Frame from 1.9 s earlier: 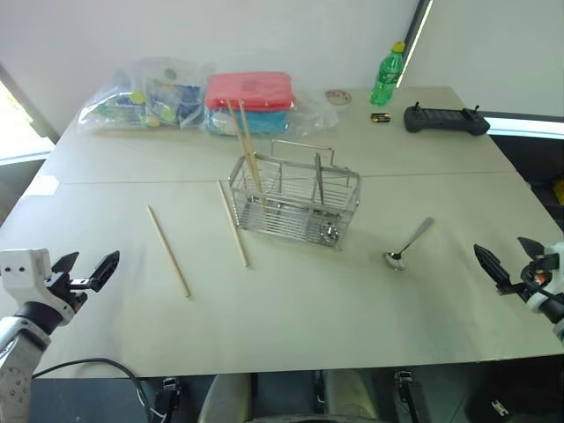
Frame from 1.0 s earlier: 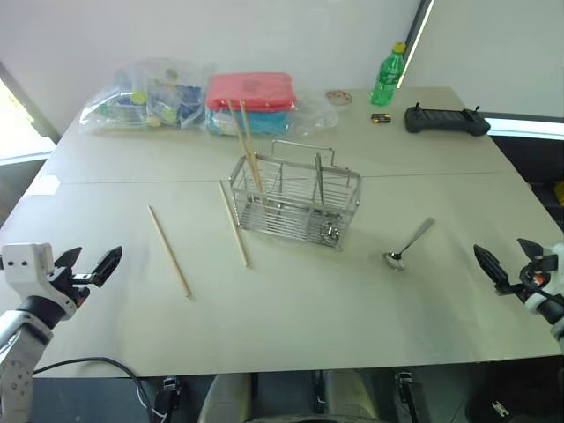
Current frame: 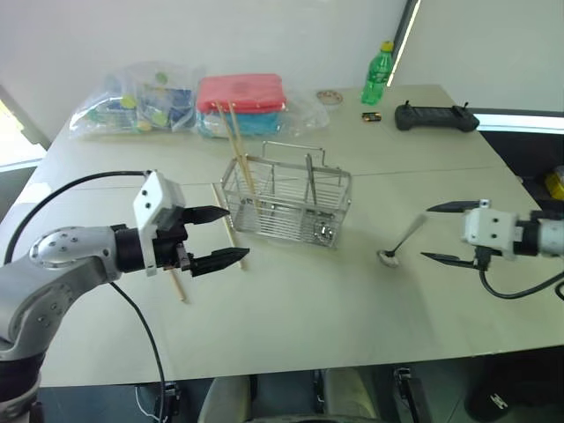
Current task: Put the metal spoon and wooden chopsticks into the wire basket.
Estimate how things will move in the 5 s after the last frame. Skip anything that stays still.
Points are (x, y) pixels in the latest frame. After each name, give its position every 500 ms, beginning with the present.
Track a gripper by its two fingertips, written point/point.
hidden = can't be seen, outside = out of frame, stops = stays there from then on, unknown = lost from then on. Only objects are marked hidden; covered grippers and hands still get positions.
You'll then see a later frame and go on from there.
left gripper: (230, 211)/(250, 250) (251, 209)/(269, 250) (259, 207)/(279, 246) (260, 215)/(280, 253) (261, 211)/(282, 248) (260, 204)/(281, 241) (258, 201)/(280, 238) (256, 195)/(278, 231) (255, 191)/(278, 227) (256, 188)/(279, 224) (255, 186)/(278, 222)
right gripper: (426, 210)/(420, 253) (395, 223)/(407, 262) (389, 234)/(402, 262) (389, 245)/(393, 254) (389, 250)/(391, 254) (381, 232)/(397, 261) (385, 223)/(400, 258) (388, 226)/(399, 258) (389, 231)/(397, 256) (391, 236)/(394, 250) (393, 238)/(394, 244)

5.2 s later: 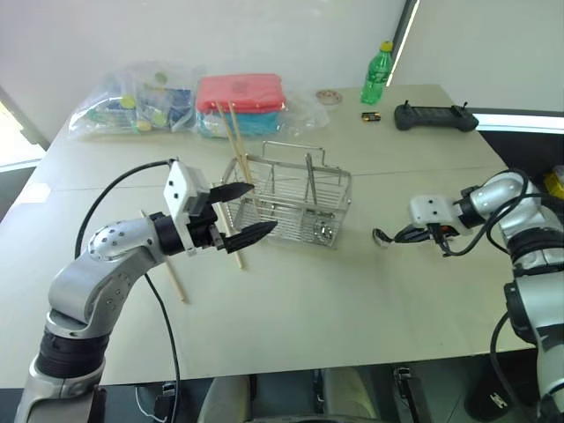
metal spoon: (406, 237) (377, 108) (323, 127) (331, 209) (318, 217) (324, 217) stops
wooden chopstick: (168, 251) (168, 251) (168, 251) (168, 251) (168, 251) (168, 251) (168, 251) (168, 251) (168, 251) (168, 251) (160, 234)
left gripper: (255, 186)/(278, 222) (255, 187)/(277, 223) (254, 182)/(277, 219) (250, 179)/(273, 215) (221, 168)/(249, 197) (160, 195)/(191, 204) (128, 212)/(162, 208) (142, 216)/(174, 210) (144, 224)/(171, 214) (148, 228)/(162, 221) (142, 207)/(147, 204)
right gripper: (394, 238)/(394, 241) (368, 108)/(368, 115) (319, 105)/(313, 116) (344, 106)/(322, 135) (378, 99)/(355, 137) (388, 164)/(372, 207) (394, 209)/(380, 254) (386, 228)/(369, 272) (384, 228)/(368, 273) (381, 231)/(365, 276) (380, 226)/(364, 270)

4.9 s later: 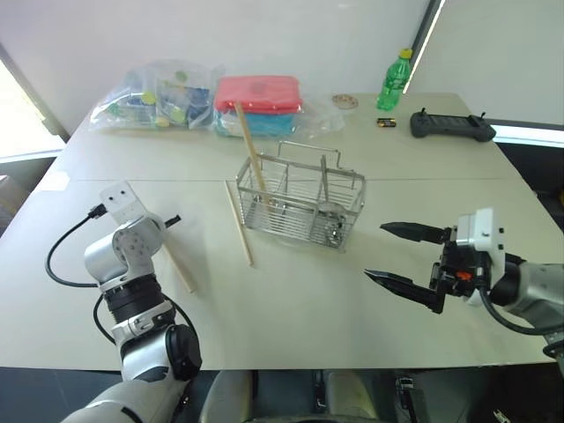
wooden chopstick: (167, 250) (130, 170) (213, 64) (264, 95) (265, 141) (252, 146) stops
left gripper: (151, 226)/(156, 223) (107, 132)/(113, 130) (206, 4)/(214, 4) (268, 21)/(282, 25) (256, 32)/(299, 39) (128, 52)/(163, 35) (172, 174)/(204, 167) (199, 194)/(227, 189) (211, 190)/(239, 185) (216, 190)/(234, 186) (219, 189)/(227, 188)
right gripper: (380, 226)/(364, 271) (381, 222)/(366, 267) (383, 221)/(366, 265) (388, 216)/(369, 259) (388, 214)/(368, 256) (387, 216)/(367, 256) (385, 218)/(365, 256) (382, 226)/(359, 263) (380, 226)/(352, 261) stops

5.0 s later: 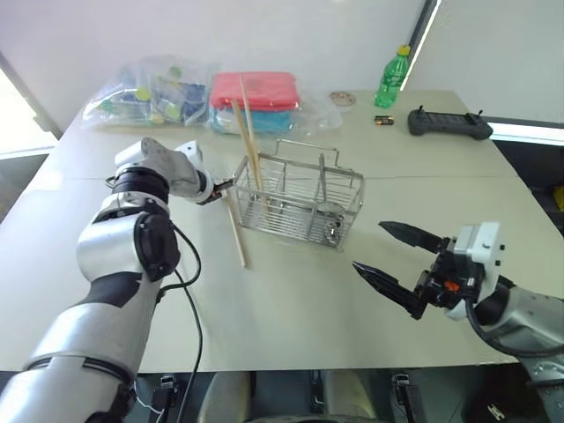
wooden chopstick: (234, 224) (236, 223) (234, 224) (233, 224) (230, 225) (230, 225) (223, 225) (214, 219) (174, 132) (241, 78) (260, 136)
left gripper: (219, 189)/(227, 188) (222, 190)/(233, 189) (228, 190)/(235, 189) (229, 190)/(235, 189) (218, 191)/(232, 188) (221, 192)/(236, 187) (220, 191)/(226, 189) (207, 185)/(213, 183) (156, 87)/(163, 86) (223, 4)/(234, 4) (255, 21)/(278, 26)
right gripper: (378, 223)/(352, 262) (378, 213)/(353, 251) (382, 210)/(355, 246) (382, 207)/(355, 243) (381, 206)/(355, 243) (382, 204)/(356, 240) (385, 205)/(359, 238) (386, 202)/(359, 237) (393, 210)/(368, 247) (394, 215)/(369, 251) (397, 209)/(370, 244)

